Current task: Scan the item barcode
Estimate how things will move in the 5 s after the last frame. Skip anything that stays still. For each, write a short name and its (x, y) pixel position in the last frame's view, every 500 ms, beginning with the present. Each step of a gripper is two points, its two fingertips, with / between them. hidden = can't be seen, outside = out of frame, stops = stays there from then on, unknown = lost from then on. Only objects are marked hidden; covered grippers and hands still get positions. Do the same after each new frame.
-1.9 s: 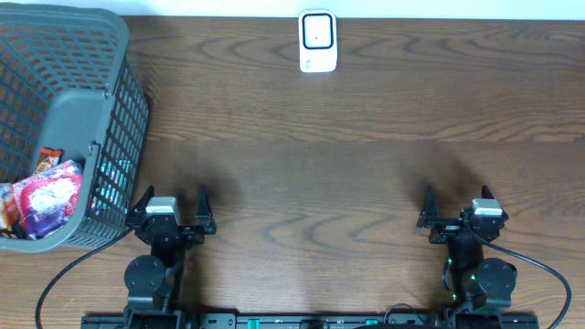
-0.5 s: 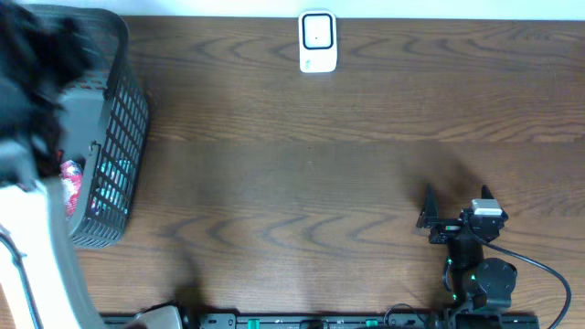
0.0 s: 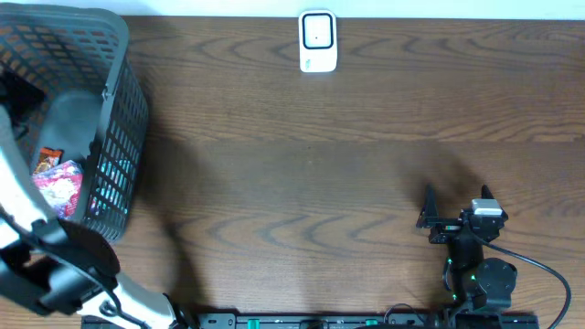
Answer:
red and purple square packet: (48, 198) (48, 198) (51, 198) (13, 38) (272, 37) (321, 94) (331, 105) stops
teal wrapped packet: (112, 182) (112, 182) (112, 182) (112, 177) (112, 177) (112, 177) (112, 177) (112, 177) (112, 177) hidden (95, 38)
left gripper: (5, 78)/(40, 95) (57, 146)/(90, 143) (57, 163)/(80, 164) (5, 44)/(18, 53) (271, 26)/(274, 48) (298, 71)/(312, 67) (77, 78)/(105, 91) (55, 111)/(82, 130) (81, 169)/(98, 154) (83, 143)/(92, 138) (78, 27)/(86, 40)

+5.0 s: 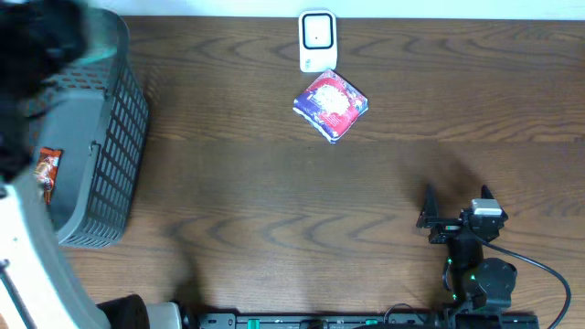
red and purple square packet: (331, 105) (331, 105) (331, 105) (355, 113) (359, 115) stops
teal wrapped packet: (95, 38) (278, 83) (282, 104) (296, 125) (292, 122) stops
small orange and white pack: (26, 204) (26, 204) (26, 204) (26, 204) (26, 204) hidden hidden hidden hidden hidden (5, 38)
left gripper: (78, 27)/(86, 40) (278, 80)/(292, 75) (286, 102)/(298, 99) (291, 119)/(309, 116) (284, 103)/(310, 99) (86, 33)/(116, 49) (33, 136)/(60, 141) (22, 185)/(52, 183) (19, 194)/(48, 192) (14, 174)/(37, 176) (2, 50)/(24, 53)

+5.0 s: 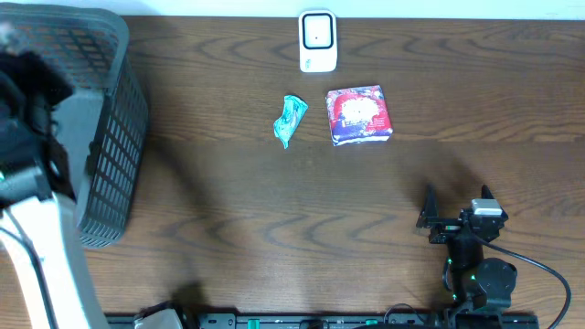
small orange and white pack: (5, 38) (246, 55) (315, 125) (314, 125) (313, 125) (313, 124) (313, 124) (313, 124) (313, 124) (313, 124) hidden
red-brown chocolate bar: hidden (45, 184) (45, 184) (45, 184) (45, 184) (45, 184) (56, 181) (52, 130) (131, 66) (273, 73) (321, 122)
left gripper: (2, 50)/(24, 53) (244, 56)/(249, 79) (315, 111)/(320, 124) (218, 132)/(232, 139) (121, 153)/(144, 153) (41, 174)/(73, 171) (43, 185)/(68, 183) (48, 136)/(65, 141) (131, 74)/(141, 89) (276, 82)/(281, 92) (309, 117)/(322, 121)

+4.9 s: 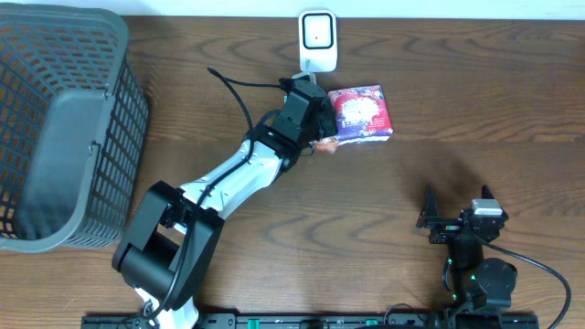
red and purple square packet: (359, 115) (359, 115) (359, 115) (359, 115) (359, 115) (363, 116) (369, 115) (375, 114) (381, 113) (388, 111) (386, 111)
left gripper: (318, 126)/(333, 124) (275, 80)/(281, 109) (246, 92)/(255, 120) (217, 103)/(229, 132) stops
right gripper: (430, 185)/(485, 186) (430, 185)/(485, 186) (435, 170)/(459, 150) (441, 155)/(433, 115) (384, 116)/(378, 104) (377, 119)/(373, 112) (384, 104)/(382, 91) (392, 90)/(391, 69) (399, 83)/(399, 58) (407, 103)/(404, 91) (389, 121)/(382, 107)

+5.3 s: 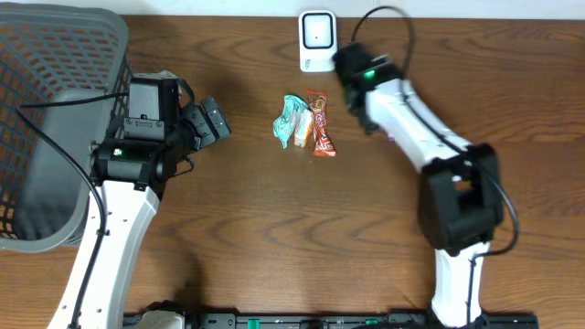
red and purple square packet: (382, 112) (361, 118) (353, 118) (336, 79) (311, 21) (470, 49) (519, 83) stops
red-brown chocolate bar: (320, 123) (319, 123) (317, 123) (315, 122) (315, 122) (315, 122) (315, 122) (315, 122) (318, 111) (331, 48) (339, 22)
right gripper: (367, 131)/(356, 110) (375, 108)/(365, 95) (377, 105)/(371, 98) (350, 85)/(346, 78) (327, 31)/(323, 21) (481, 53)/(470, 34) (457, 87)/(443, 57) (321, 118)/(322, 103) (318, 124)/(313, 106) (328, 70)/(322, 58) (332, 52)/(328, 39)

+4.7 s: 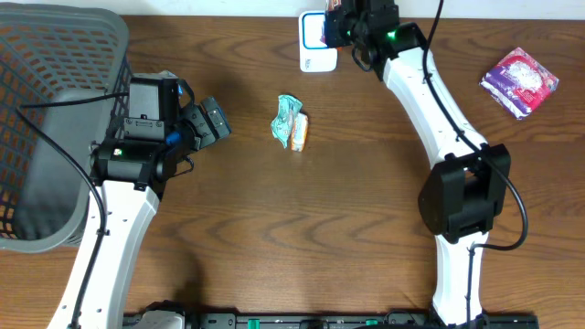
small orange and white pack: (299, 133) (299, 133) (299, 133) (299, 133) (303, 135) (308, 136) (314, 136) (317, 133) (327, 118) (337, 103) (360, 123)
red-brown chocolate bar: (335, 13) (341, 27) (411, 50) (482, 72) stops
right gripper: (331, 42)/(325, 31) (333, 58)/(329, 44) (365, 74)/(359, 64) (397, 90)/(389, 85) (349, 117)/(342, 105) (316, 137)/(309, 117) (326, 130)/(320, 112) (305, 139)/(289, 138) (321, 124)/(314, 117) (336, 110)/(340, 95) (362, 120)/(356, 109)

